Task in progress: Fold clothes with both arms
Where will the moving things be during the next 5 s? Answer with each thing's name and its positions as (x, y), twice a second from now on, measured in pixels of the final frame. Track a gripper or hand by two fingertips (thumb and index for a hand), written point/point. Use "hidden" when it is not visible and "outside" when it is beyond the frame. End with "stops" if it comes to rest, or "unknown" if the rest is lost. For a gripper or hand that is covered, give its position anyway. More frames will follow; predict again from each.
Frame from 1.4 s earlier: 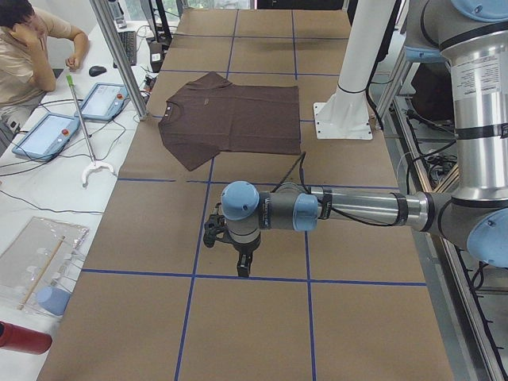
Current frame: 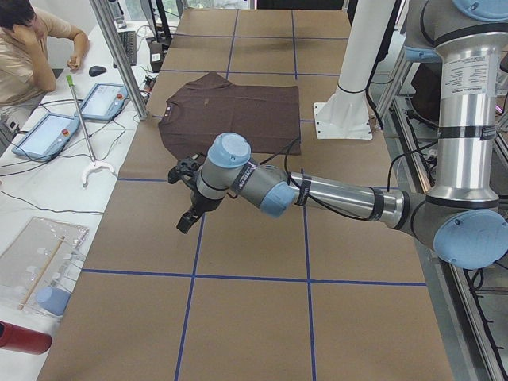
robot's left gripper: (186, 233)/(205, 213) (167, 219)/(189, 203) (166, 215)/(189, 199) stops
robot's right gripper: (245, 2)/outside (227, 8)/(224, 2) (212, 34)/(213, 30) (213, 62)/(214, 57) (210, 69)/(211, 65) (210, 71)/(211, 67) (211, 73)/(212, 69) (210, 74)/(211, 70) stops

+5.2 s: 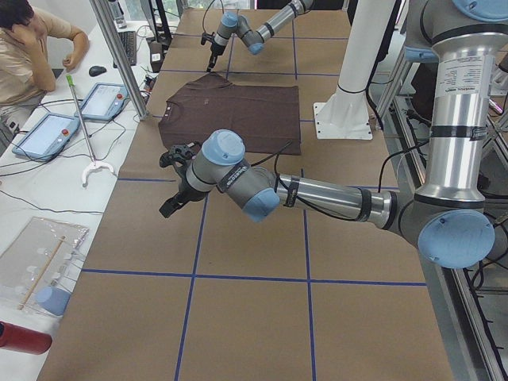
robot's left gripper: (166, 215)/(189, 199) (166, 214)/(189, 199) (166, 214)/(189, 199) (166, 215)/(190, 199) (167, 215)/(190, 200) (167, 215)/(190, 199) (167, 214)/(190, 199) (168, 215)/(191, 199) (163, 204)/(186, 188) (165, 168)/(181, 152) (179, 159)/(189, 143)
robot's right gripper: (208, 73)/(208, 71) (209, 74)/(209, 70) (209, 75)/(209, 71) (209, 75)/(210, 72) (209, 74)/(209, 74) (206, 73)/(206, 73) (201, 83)/(201, 83) (200, 92)/(201, 89) (193, 77)/(196, 68) (196, 39)/(196, 32) (210, 22)/(208, 15)

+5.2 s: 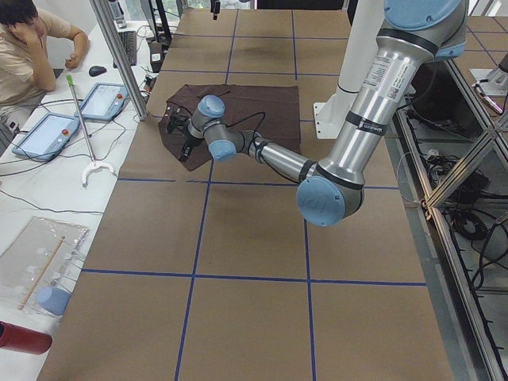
human hand on the left: (13, 30)/(14, 23) (11, 30)/(8, 23) (11, 30)/(4, 22) (12, 30)/(5, 21) (14, 28)/(8, 19) (15, 27)/(12, 16) (17, 26)/(17, 15) (17, 25)/(18, 13) (15, 24)/(16, 11) stops
robot's left gripper: (180, 161)/(186, 146) (179, 168)/(183, 157) (189, 171)/(192, 161) (189, 171)/(191, 162) (189, 173)/(191, 164) (190, 172)/(191, 166) (191, 168)/(191, 167) (190, 154)/(190, 154) (193, 136)/(193, 136) (197, 133)/(197, 133) (199, 131)/(201, 121)

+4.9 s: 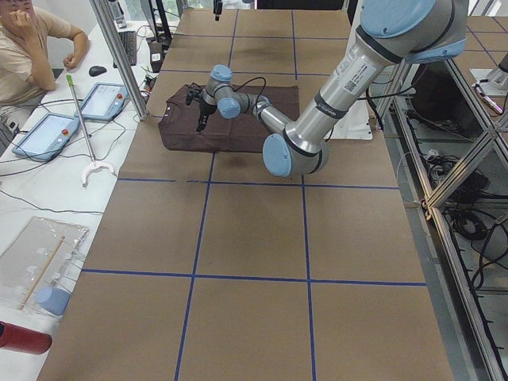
human hand on the left: (14, 24)/(14, 12) (15, 24)/(14, 12) (16, 25)/(15, 13) (15, 27)/(13, 16) (11, 33)/(5, 25) (16, 30)/(14, 21) (21, 27)/(22, 18) (21, 25)/(23, 15) (20, 24)/(21, 12) (18, 22)/(19, 10) (17, 22)/(18, 10)
robot's left gripper: (198, 131)/(200, 123) (214, 128)/(218, 113) (248, 127)/(251, 111) (278, 140)/(278, 124) (289, 150)/(288, 138) (294, 156)/(292, 144) (297, 156)/(296, 145) (298, 155)/(297, 147) (297, 152)/(297, 151) (297, 149)/(297, 149) (295, 146)/(295, 146)
robot's right gripper: (216, 22)/(215, 15) (232, 35)/(232, 30) (261, 59)/(262, 54) (283, 72)/(285, 66) (285, 72)/(287, 66) (286, 72)/(287, 66) (286, 72)/(287, 66) (286, 72)/(287, 66) (286, 72)/(287, 66) (284, 74)/(287, 69) (288, 80)/(291, 75)

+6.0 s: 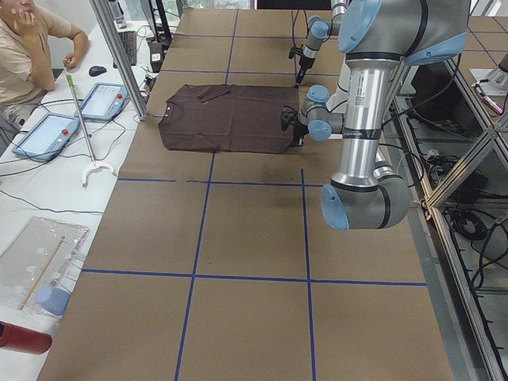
human hand on the left: (15, 22)/(14, 10) (16, 22)/(15, 11) (17, 23)/(16, 11) (18, 23)/(17, 11) (19, 23)/(21, 10) (20, 23)/(25, 10) (21, 23)/(29, 9) stops
robot's left gripper: (292, 146)/(292, 146) (291, 146)/(291, 146) (291, 146)/(291, 146) (299, 129)/(299, 129) (303, 107)/(303, 107) (262, 107)/(262, 107) (229, 117)/(229, 117) (205, 130)/(205, 130) (198, 143)/(198, 143) (199, 146)/(199, 146) (201, 147)/(206, 138)
robot's right gripper: (295, 88)/(297, 84) (297, 89)/(298, 88) (296, 88)/(296, 88) (300, 68)/(300, 68) (300, 49)/(300, 49) (271, 50)/(271, 50) (237, 56)/(237, 56) (215, 70)/(216, 70) (213, 81)/(213, 80) (215, 83)/(215, 83) (211, 81)/(214, 75)

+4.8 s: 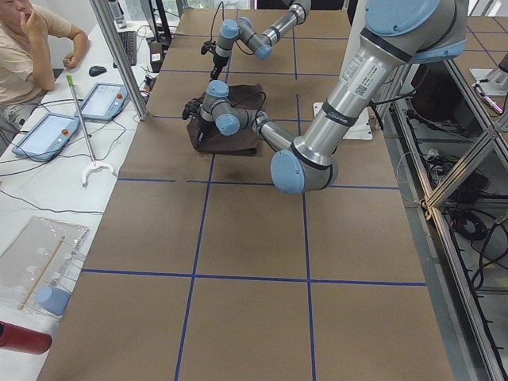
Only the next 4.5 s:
dark brown T-shirt: (226, 119) (226, 119) (226, 119) (226, 119) (226, 120) (224, 123) (223, 127) (220, 131) (208, 139) (196, 147)
human hand on the left: (23, 23)/(29, 12) (22, 23)/(29, 12) (22, 23)/(29, 13) (22, 22)/(31, 12) (22, 21)/(34, 12) (27, 23)/(36, 15) (31, 26)/(39, 17) (33, 28)/(40, 19) (22, 29)/(30, 22) (11, 30)/(19, 25)
robot's left gripper: (199, 146)/(201, 143) (211, 150)/(218, 136) (244, 151)/(246, 139) (255, 151)/(255, 144) (255, 152)/(255, 146) (255, 152)/(255, 147) (255, 149)/(255, 149) (216, 164)/(216, 164) (164, 171)/(164, 171) (154, 170)/(157, 166)
robot's right gripper: (213, 83)/(214, 80) (212, 77)/(216, 68) (214, 75)/(217, 66) (214, 74)/(218, 66) (214, 74)/(218, 66) (214, 75)/(218, 66) (215, 75)/(218, 66) (215, 76)/(219, 67) (215, 76)/(219, 68) (215, 85)/(220, 77)

